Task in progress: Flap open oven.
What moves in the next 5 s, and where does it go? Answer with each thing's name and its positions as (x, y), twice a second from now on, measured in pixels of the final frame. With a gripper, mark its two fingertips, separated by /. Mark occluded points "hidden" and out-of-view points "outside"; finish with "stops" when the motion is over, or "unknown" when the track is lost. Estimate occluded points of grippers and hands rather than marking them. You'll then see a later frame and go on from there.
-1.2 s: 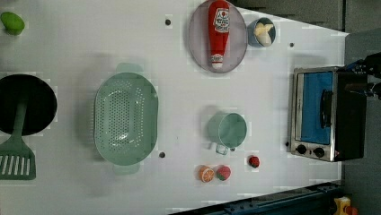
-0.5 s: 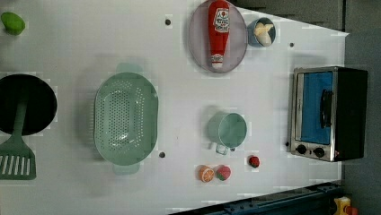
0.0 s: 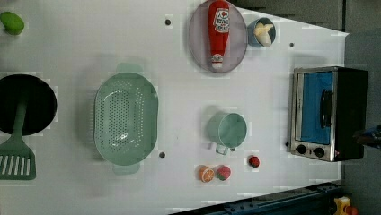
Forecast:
blue oven door with black handle: (317, 108) (317, 108) (317, 108) (317, 108) (317, 108) (317, 108) (315, 108) (311, 108) (302, 107) (290, 107) (286, 106)
robot gripper: (357, 141)/(354, 135) (345, 137)/(342, 132) (347, 122)/(344, 118) (341, 113)/(340, 110) (331, 115)/(331, 112) (327, 112)/(327, 109) (323, 110)/(323, 107) (313, 110)/(313, 107) (293, 110)/(293, 107) (273, 111)/(273, 108) (267, 110)/(267, 107)

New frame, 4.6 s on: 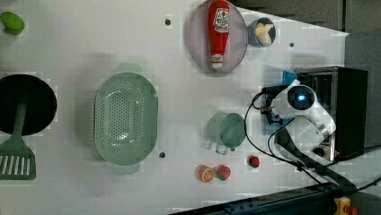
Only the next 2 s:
robot gripper: (269, 111)/(269, 108) (267, 110)/(267, 106) (268, 101)/(269, 97) (296, 87)/(297, 82) (325, 84)/(323, 78)

